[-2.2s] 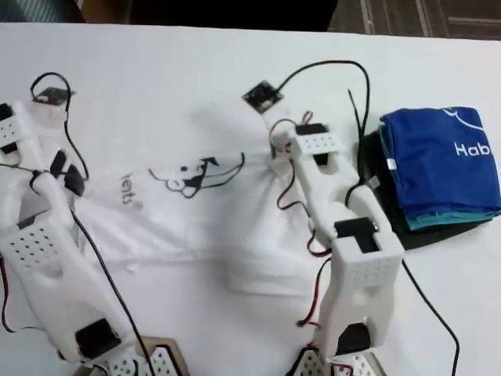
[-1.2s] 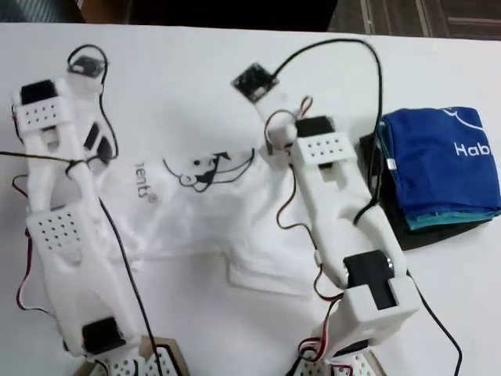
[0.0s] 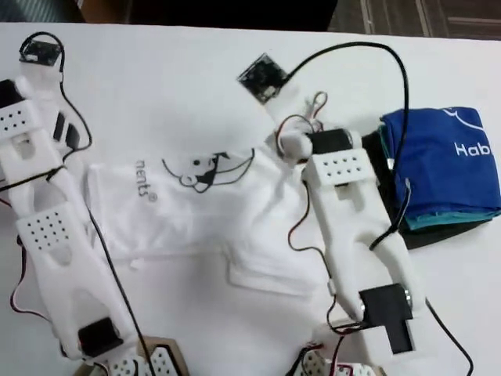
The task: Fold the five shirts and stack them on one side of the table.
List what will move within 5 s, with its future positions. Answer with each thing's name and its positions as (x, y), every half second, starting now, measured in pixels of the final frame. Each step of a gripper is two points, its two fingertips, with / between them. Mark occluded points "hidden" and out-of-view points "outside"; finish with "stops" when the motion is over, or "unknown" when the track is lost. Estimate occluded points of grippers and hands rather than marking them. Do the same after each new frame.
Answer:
left gripper: (77, 151)/(60, 157) (115, 178)/(93, 179) (124, 212)/(99, 207) (122, 221)/(102, 215) (114, 233)/(95, 229) (108, 243)/(93, 239) (103, 246)/(89, 243) (97, 238)/(85, 237) (125, 197)/(114, 199) (132, 204)/(122, 204) (132, 204)/(122, 204)
right gripper: (279, 157)/(287, 168) (280, 148)/(288, 159) (287, 133)/(293, 146) (285, 125)/(294, 149) (272, 186)/(283, 205) (278, 207)/(288, 223) (278, 229)/(288, 245) (267, 253)/(279, 270) (244, 293)/(261, 306) (236, 291)/(255, 302) (235, 284)/(250, 292)

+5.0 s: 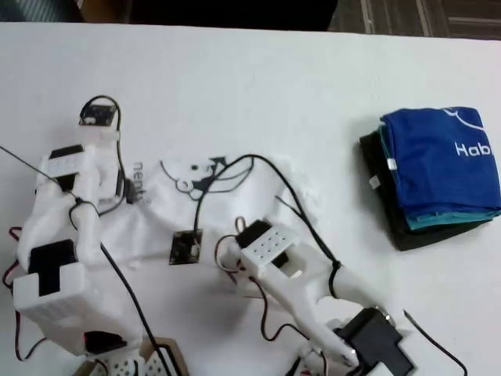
white printed T-shirt: (212, 217) (212, 217) (213, 216) (213, 218) (210, 214) (206, 208) stops
right gripper: (235, 284)/(250, 292) (233, 290)/(248, 300) (230, 298)/(245, 307) (231, 298)/(240, 304) (235, 259)/(241, 263) (233, 206)/(238, 211) (215, 179)/(222, 184) (229, 162)/(239, 179) (236, 188)/(249, 203) (235, 187)/(249, 203) (232, 179)/(246, 197)

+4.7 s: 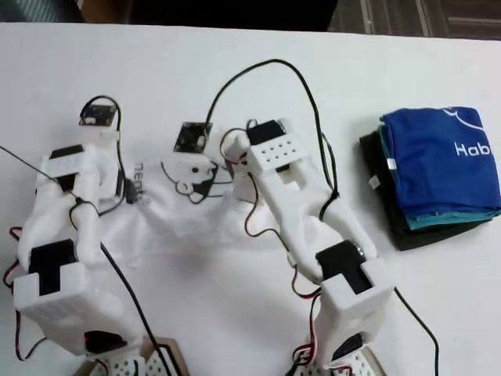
left gripper: (132, 204)/(122, 204) (132, 204)/(122, 204) (132, 204)/(122, 204) (132, 204)/(122, 204) (132, 204)/(122, 204) (129, 197)/(118, 198) (115, 188)/(104, 189) (116, 209)/(90, 212) (115, 212)/(85, 218) (112, 212)/(84, 219) (112, 217)/(91, 219)
right gripper: (233, 179)/(246, 197) (232, 179)/(246, 198) (231, 179)/(245, 198) (228, 183)/(242, 202) (221, 193)/(234, 211) (215, 199)/(228, 215) (216, 197)/(229, 210) (271, 184)/(282, 198) (281, 185)/(292, 199) (282, 188)/(292, 201) (299, 188)/(308, 199)

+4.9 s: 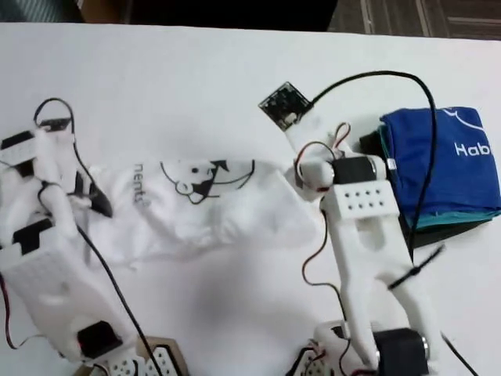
white printed T-shirt: (204, 207) (204, 207) (194, 208) (164, 208) (177, 206) (200, 205) (204, 206) stops
left gripper: (111, 217)/(87, 220) (115, 217)/(106, 215) (96, 211)/(92, 211) (70, 192)/(66, 193) (125, 169)/(120, 169) (201, 178)/(196, 176) (235, 204)/(231, 202) (240, 206)/(234, 203) (224, 197)/(211, 193) (208, 188)/(188, 184) (197, 183)/(171, 179)
right gripper: (297, 186)/(307, 197) (304, 195)/(313, 206) (305, 195)/(314, 206) (313, 196)/(321, 208) (349, 196)/(352, 213) (357, 208)/(361, 226) (366, 237)/(371, 249) (359, 255)/(364, 267) (354, 252)/(360, 264) (350, 248)/(357, 261) (344, 241)/(352, 255)

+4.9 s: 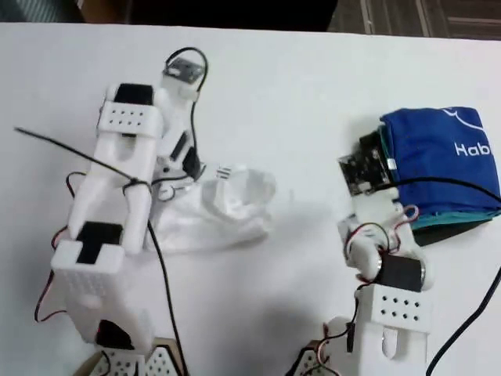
left gripper: (196, 181)/(170, 177) (203, 193)/(177, 185) (210, 205)/(184, 193) (217, 217)/(191, 201) (196, 219)/(171, 204) (178, 225)/(157, 212) (165, 236)/(150, 228) (158, 220)/(140, 215) (153, 198)/(128, 195) (147, 189)/(120, 187) (143, 187)/(115, 186)
right gripper: (346, 245)/(354, 259) (336, 224)/(343, 238) (326, 202)/(333, 218) (316, 180)/(323, 197) (317, 176)/(323, 192) (316, 173)/(323, 188) (315, 171)/(321, 186) (283, 165)/(291, 183) (244, 157)/(254, 179) (229, 160)/(239, 181) (230, 168)/(239, 187)

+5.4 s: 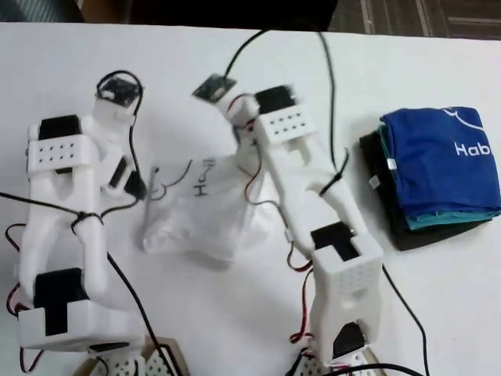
white printed T-shirt: (208, 208) (214, 204) stops
left gripper: (143, 198)/(115, 195) (139, 196)/(112, 193) (139, 175)/(112, 182) (157, 176)/(137, 181) (170, 173)/(155, 179) (177, 166)/(162, 177) (181, 162)/(166, 177) (166, 170)/(155, 176) (158, 182)/(149, 183) (158, 202)/(151, 202) (159, 222)/(152, 220)
right gripper: (243, 157)/(247, 163) (261, 152)/(265, 157) (259, 130)/(267, 150) (241, 167)/(252, 188) (231, 196)/(244, 217) (241, 216)/(252, 235) (257, 226)/(266, 245) (261, 197)/(269, 209) (262, 174)/(270, 183) (261, 162)/(268, 174) (259, 149)/(265, 164)

